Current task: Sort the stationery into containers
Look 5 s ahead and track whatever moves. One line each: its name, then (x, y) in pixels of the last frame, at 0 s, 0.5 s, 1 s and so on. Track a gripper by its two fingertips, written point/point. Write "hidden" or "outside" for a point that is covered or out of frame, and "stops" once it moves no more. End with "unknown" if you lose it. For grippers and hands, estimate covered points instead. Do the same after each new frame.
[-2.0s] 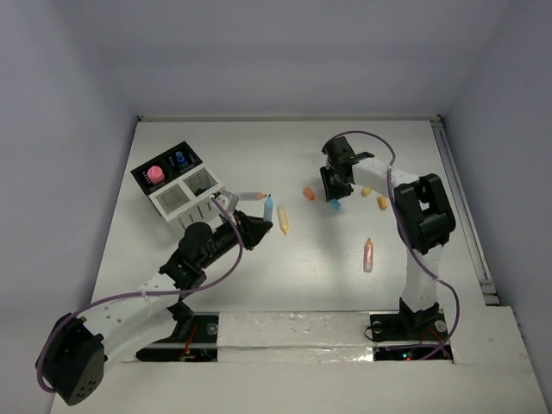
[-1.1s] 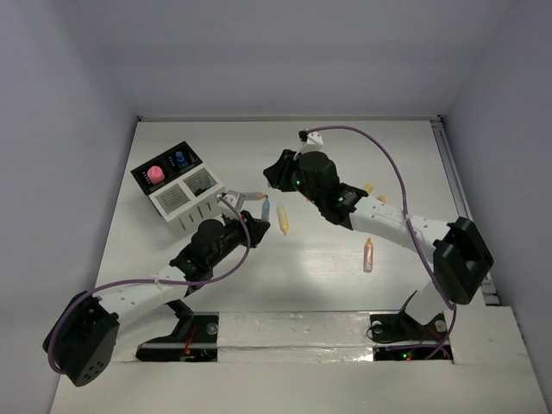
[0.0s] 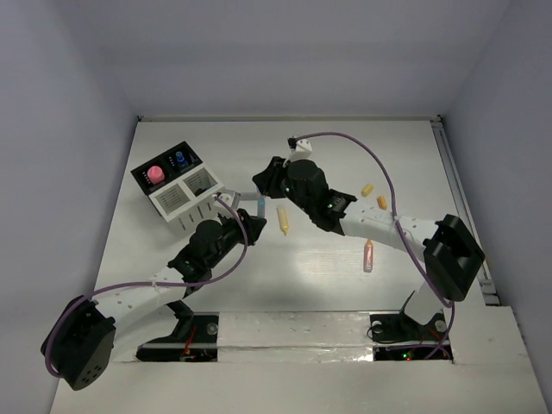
blue highlighter: (261, 207) (259, 205) (257, 206) (256, 211) (257, 222) (258, 227) (238, 217) (210, 201) (185, 189) (176, 193) (166, 201)
blue cap: (259, 189) (256, 191) (254, 194) (254, 199) (256, 210) (259, 215) (238, 204) (208, 187) (182, 174) (173, 183) (164, 196)
robot's left gripper: (261, 218)/(265, 219) (258, 216)/(262, 217) (256, 214)/(260, 215) (255, 219)/(258, 220) (254, 228)/(257, 229) (254, 237)/(258, 238) (236, 209)/(258, 213) (180, 198)/(206, 205) (167, 202)/(198, 207) (166, 203)/(197, 206) (175, 200)/(207, 205)
robot's right gripper: (255, 176)/(261, 176) (252, 177)/(258, 177) (249, 181)/(255, 181) (249, 190)/(254, 191) (251, 203)/(256, 203) (255, 214)/(260, 215) (240, 188)/(246, 188) (207, 156)/(213, 156) (174, 164)/(179, 162) (167, 174)/(175, 170) (194, 174)/(202, 169)

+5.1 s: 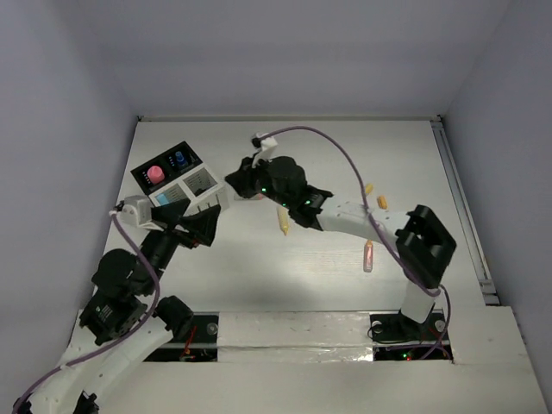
orange highlighter: (368, 255) (368, 255) (368, 255) (366, 253) (351, 239) (328, 219) (317, 211) (313, 218) (309, 217) (303, 219) (296, 219)
robot's left gripper: (190, 198)/(221, 204) (249, 206)/(267, 212) (273, 220)/(286, 227) (274, 227)/(287, 236) (286, 237)/(299, 248) (299, 236)/(312, 246) (304, 225)/(317, 231) (310, 223)/(317, 225) (310, 223)/(314, 225) (299, 223)/(303, 225) (294, 225)/(297, 227)
robot's right gripper: (226, 175)/(228, 174) (299, 226)/(307, 225) (350, 227)/(376, 234) (358, 248)/(372, 253) (354, 242)/(360, 244) (320, 207)/(325, 208) (311, 209)/(316, 209) (305, 215)/(310, 215) (303, 214)/(308, 215) (348, 189)/(354, 193) (374, 202)/(382, 209)

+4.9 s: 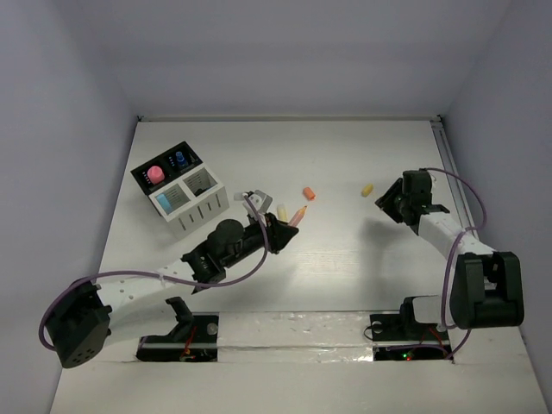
light orange cap: hidden hidden (381, 201) (380, 197) (380, 197) (379, 197) (372, 201) (354, 212) (342, 221) stops
robot's right gripper: (377, 201)/(385, 208) (370, 197)/(383, 208) (377, 193)/(388, 204) (379, 180)/(390, 191) (383, 190)/(395, 200) (378, 190)/(386, 198) (380, 194)/(384, 198) (360, 205)/(364, 208) (339, 208)/(354, 214) (333, 219)/(346, 224) (333, 214)/(344, 219)

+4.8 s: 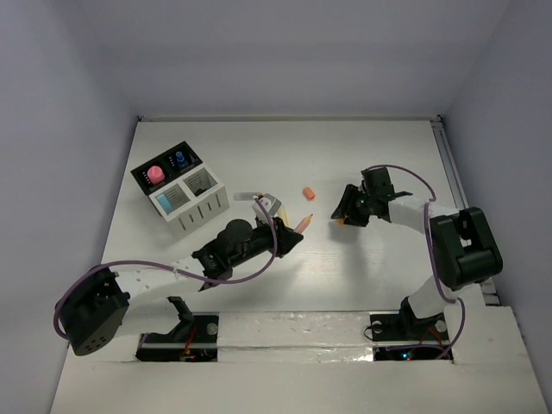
orange highlighter: (302, 226) (302, 226) (303, 227) (300, 214) (298, 206) (300, 211) (299, 206) stops
light orange cap: (341, 220) (340, 217) (342, 218) (331, 188) (321, 164) (315, 169) (313, 174) stops
robot's left gripper: (299, 233)/(302, 235) (299, 233)/(302, 235) (299, 233)/(302, 235) (300, 219)/(302, 220) (302, 218)/(303, 217) (302, 212)/(303, 212) stops
robot's right gripper: (333, 216)/(344, 221) (335, 212)/(343, 216) (339, 214)/(342, 216) (324, 167)/(326, 168) (321, 159)/(322, 159) (316, 168)/(317, 168) (313, 169)/(314, 169) (309, 176)/(310, 176) stops

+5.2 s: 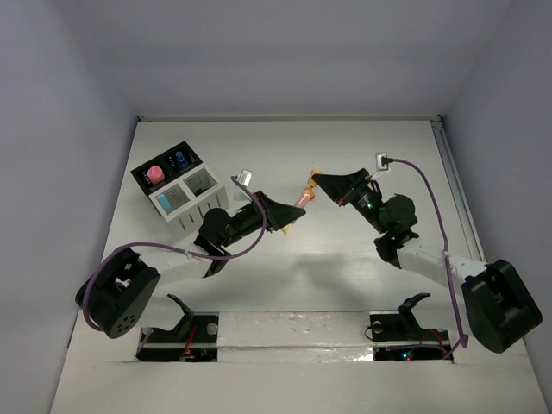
orange highlighter: (300, 204) (300, 205) (298, 204) (299, 204) (301, 204) (301, 204) (300, 204) (297, 204) (291, 205) (285, 207) (252, 218)
light orange cap: (314, 178) (313, 179) (310, 181) (309, 183) (312, 184) (309, 184) (305, 184) (301, 185) (298, 187) (291, 188) (252, 197)
robot's left gripper: (303, 208)/(304, 209) (302, 211)/(303, 211) (302, 210)/(302, 210) (302, 208)/(303, 209) (303, 208)/(304, 208) (306, 209)/(307, 210) (304, 208)/(305, 210) (303, 208)/(304, 210) (295, 210)/(295, 212) (290, 210)/(291, 212) (241, 185)/(259, 194)
robot's right gripper: (312, 176)/(313, 176) (313, 176)/(313, 176) (312, 176)/(313, 176) (307, 181)/(307, 181) (311, 183)/(311, 183) (307, 186)/(307, 185) (302, 185)/(302, 184) (297, 187)/(298, 186) (294, 193)/(295, 192) (286, 193)/(287, 192) (251, 193)/(252, 192)

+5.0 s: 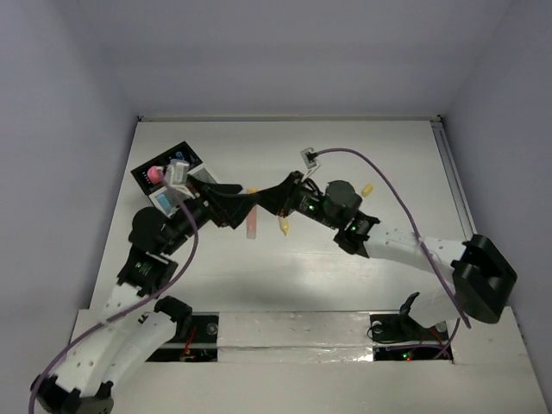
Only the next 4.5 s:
orange highlighter: (252, 218) (209, 202) (176, 192) (174, 189) (175, 200) hidden hidden (175, 207) stops
light orange cap: (252, 197) (205, 185) (172, 174) (170, 171) (172, 195) hidden hidden (170, 210) stops
robot's left gripper: (241, 185)/(258, 194) (158, 184)/(191, 191) (168, 191)/(202, 196) (168, 190)/(203, 196) (166, 190)/(202, 195) (171, 189)/(206, 194) (211, 188)/(240, 196) (230, 201)/(254, 206) (237, 203)/(259, 208) (239, 213)/(260, 216)
robot's right gripper: (251, 193)/(252, 192) (202, 185)/(205, 185) (169, 174)/(171, 173) (167, 170)/(170, 169) (167, 184)/(177, 179) (192, 182)/(197, 178) (264, 219)/(265, 219) (271, 230)/(279, 229) (286, 219)/(300, 218) (283, 218)/(298, 217)

